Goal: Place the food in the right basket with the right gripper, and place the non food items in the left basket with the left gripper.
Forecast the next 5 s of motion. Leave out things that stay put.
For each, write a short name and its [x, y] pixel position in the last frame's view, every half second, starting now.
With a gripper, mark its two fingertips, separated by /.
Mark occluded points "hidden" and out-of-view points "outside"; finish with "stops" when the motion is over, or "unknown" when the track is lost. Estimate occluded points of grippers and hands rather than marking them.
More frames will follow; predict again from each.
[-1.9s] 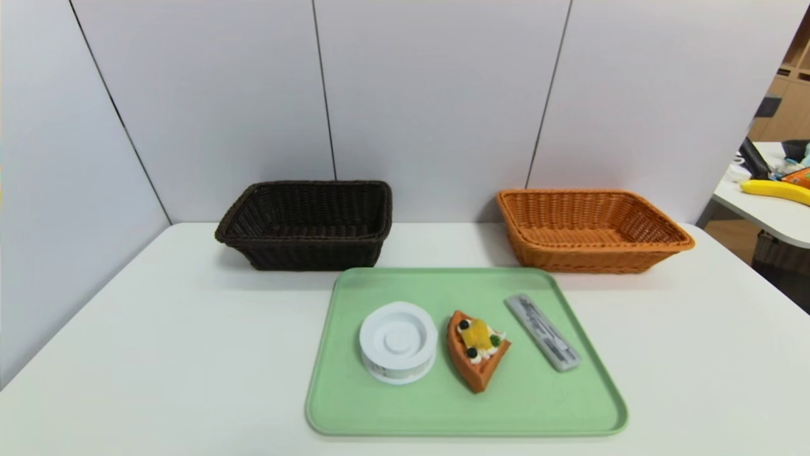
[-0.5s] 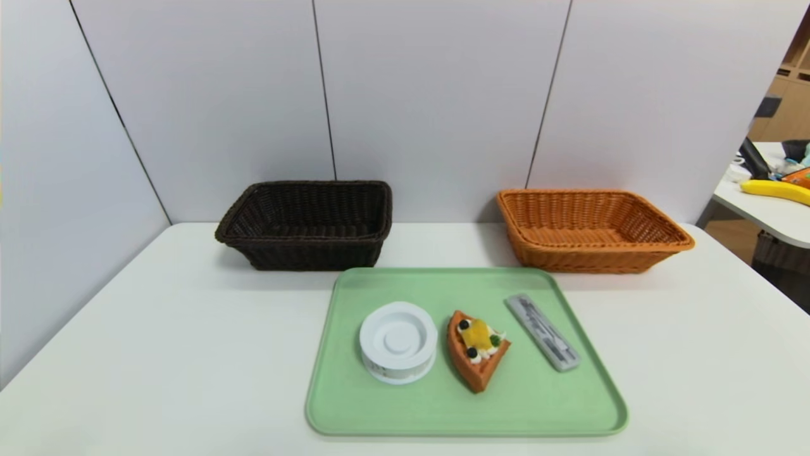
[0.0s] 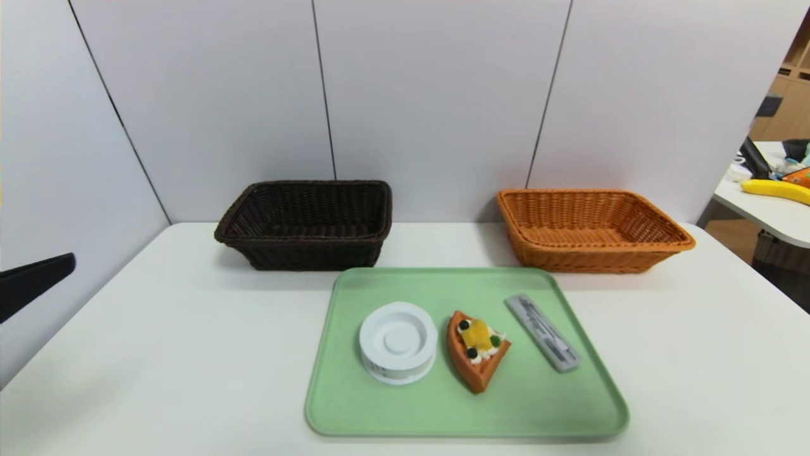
left gripper: [73, 260]/[0, 238] [136, 281]/[58, 256] [177, 299]/[96, 271] [184, 311]/[106, 281] [190, 322]/[113, 291] [193, 327]/[117, 295] stops
right gripper: outside outside [515, 355]/[563, 300] [476, 370]/[524, 316] [447, 380]/[496, 329] [450, 369]/[501, 322] [447, 365]/[498, 320] [452, 367]/[502, 321] [450, 368]/[499, 323] [448, 366]/[495, 323] [451, 361]/[491, 326]

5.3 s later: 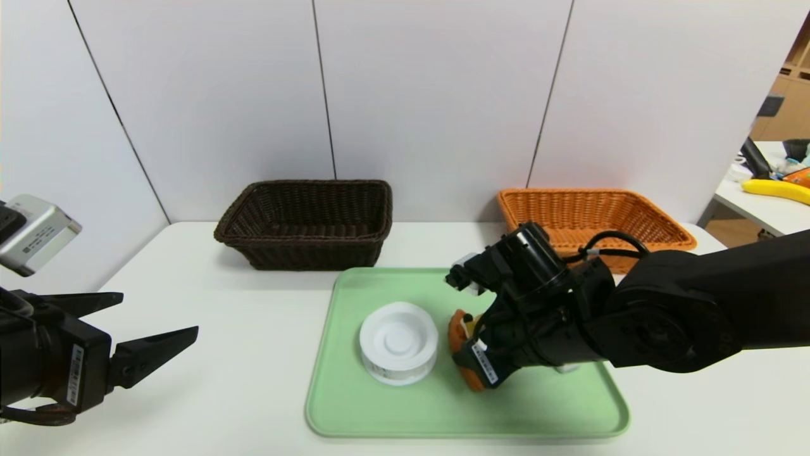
toy fruit waffle slice: [476, 347] [481, 333] [496, 279] [512, 222] [568, 174] [597, 173] [600, 200] [595, 214] [588, 224] [580, 229] [580, 229]
right gripper: [453, 358]/[489, 327] [458, 342]/[493, 313] [473, 284]/[509, 262] [489, 224]/[525, 209] [545, 169]/[581, 169] [573, 164]/[610, 171] [575, 188]/[613, 196] [572, 203]/[609, 211] [568, 207]/[611, 219] [566, 201]/[618, 218] [571, 183]/[631, 197]

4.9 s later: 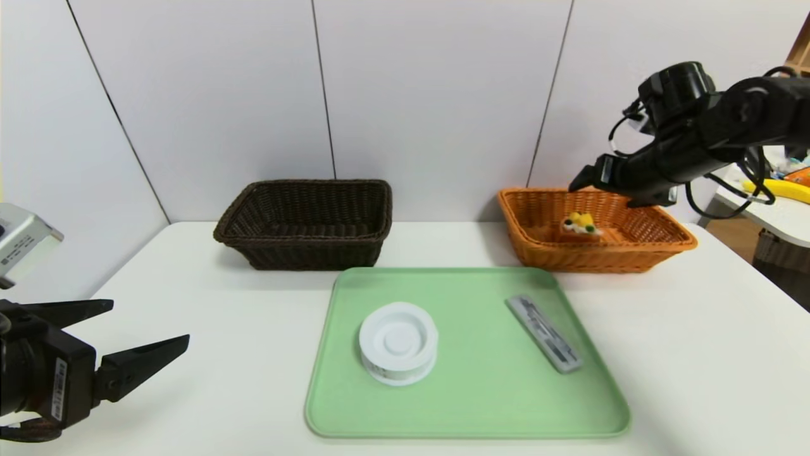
left gripper: [189, 339]/[113, 304] [186, 337]/[109, 301] [184, 333]/[106, 298] [208, 330]/[139, 292] [294, 276]/[259, 270] [333, 282]/[298, 274] [372, 288]/[337, 279] [383, 304]/[337, 294] [393, 321]/[337, 310] [393, 325]/[338, 313] [391, 328]/[339, 315]
right gripper: [568, 190]/[626, 205] [578, 189]/[636, 194] [587, 204]/[640, 196] [603, 250]/[654, 233] [632, 281]/[683, 263] [636, 288]/[688, 271] [640, 295]/[692, 279] [645, 305]/[697, 289] [650, 315]/[702, 300] [651, 320]/[703, 305] [652, 324]/[704, 309]

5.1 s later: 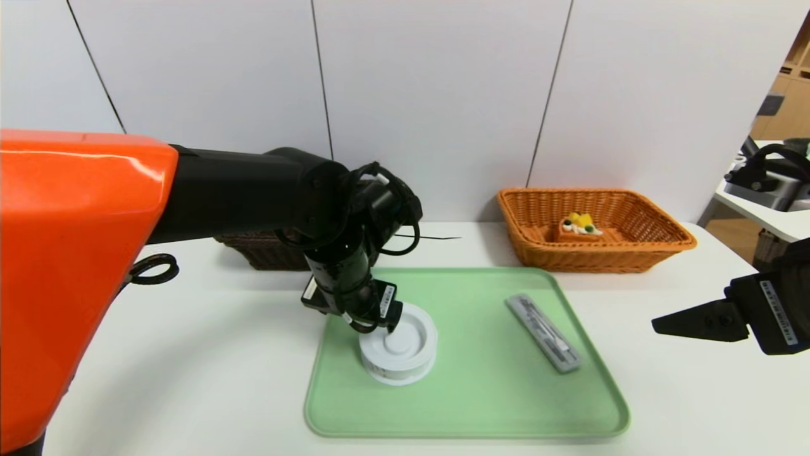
white round plastic spool: [399, 342] [399, 342] [399, 342] [399, 342] [399, 342] [400, 342] [396, 339] [398, 331] [401, 326] stops
left gripper: [391, 328]/[339, 315] [396, 324]/[330, 307] [401, 325]/[335, 308] [404, 326]/[339, 311] [405, 327]/[340, 313] [406, 327]/[342, 313] [396, 326]/[352, 314] [387, 324]/[364, 318] [385, 322]/[367, 318] stops
right gripper: [652, 324]/[704, 309] [649, 325]/[701, 310] [648, 328]/[699, 311] [646, 330]/[698, 313] [644, 332]/[696, 315] [638, 329]/[690, 313] stops

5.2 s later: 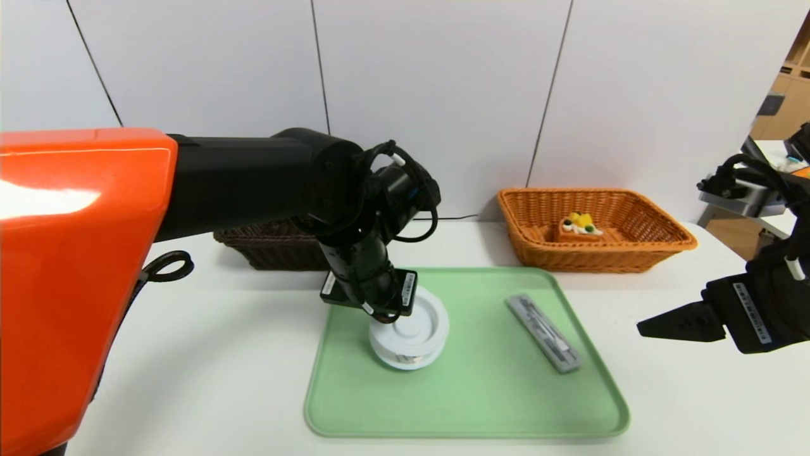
white round plastic spool: [409, 327] [418, 304] [406, 233] [368, 217] [329, 201] [303, 192] [302, 196] [302, 203] [302, 222] [302, 234] [302, 234]
left gripper: [394, 320]/[375, 320] [403, 296]/[383, 299] [389, 228]/[371, 234] [351, 213]/[335, 219] [314, 198]/[299, 204] [288, 190]/[274, 196] [288, 194]/[273, 200] [291, 192]/[269, 200] [297, 188]/[259, 198] [304, 192]/[253, 204] [298, 227]/[249, 231]
right gripper: [638, 327]/[690, 310] [641, 331]/[693, 315] [648, 343]/[700, 328] [651, 343]/[703, 329] [654, 343]/[706, 330] [657, 345]/[709, 333] [662, 348]/[713, 337] [663, 347]/[715, 336] [662, 345]/[714, 334] [656, 326]/[708, 313] [621, 296]/[670, 278]

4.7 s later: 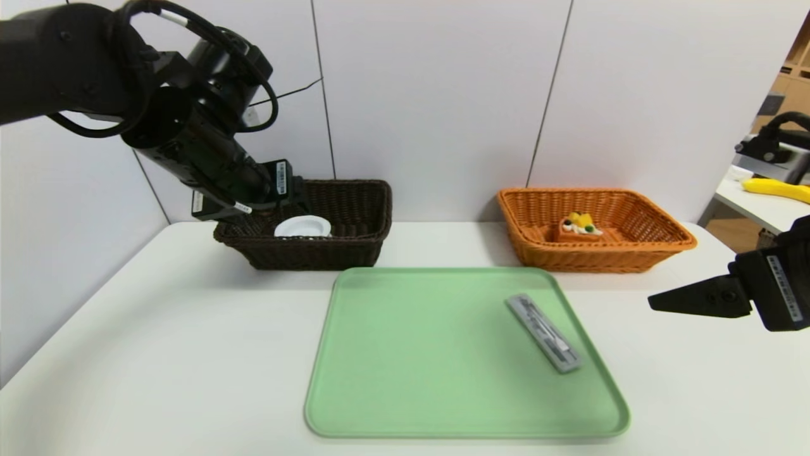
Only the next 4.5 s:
left gripper: [308, 203]/[253, 213] [290, 248]/[245, 247] [267, 266]/[227, 259] [243, 274]/[206, 266] [221, 281]/[184, 272] [198, 289]/[163, 277] stops
right gripper: [648, 301]/[700, 286] [597, 292]/[644, 271] [569, 310]/[613, 288] [549, 326]/[595, 302] [533, 335]/[581, 310] [516, 344]/[567, 318] [510, 344]/[563, 319] [506, 342]/[560, 318] [504, 340]/[557, 318] [514, 336]/[549, 322]

